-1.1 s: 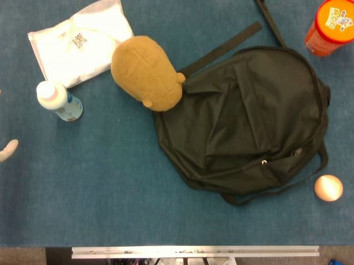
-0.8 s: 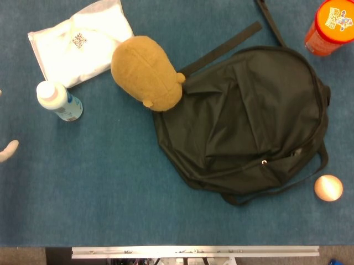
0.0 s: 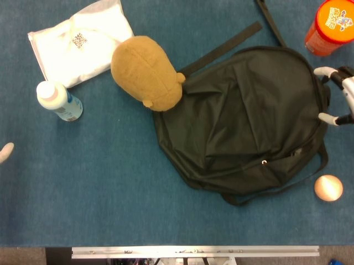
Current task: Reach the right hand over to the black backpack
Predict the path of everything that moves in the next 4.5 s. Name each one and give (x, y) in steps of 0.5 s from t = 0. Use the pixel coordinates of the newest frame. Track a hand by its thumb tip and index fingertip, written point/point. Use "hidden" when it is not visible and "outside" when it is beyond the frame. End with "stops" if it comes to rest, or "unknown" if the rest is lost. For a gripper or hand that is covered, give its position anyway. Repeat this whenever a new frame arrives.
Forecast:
right robot hand: (320, 115)/(315, 72) (308, 117)/(302, 78) (305, 118)/(299, 80) (300, 120)/(293, 83) (297, 119)/(289, 81) (294, 119)/(286, 80) (293, 116)/(285, 77) (295, 114)/(287, 73) (347, 106)/(348, 58) outside

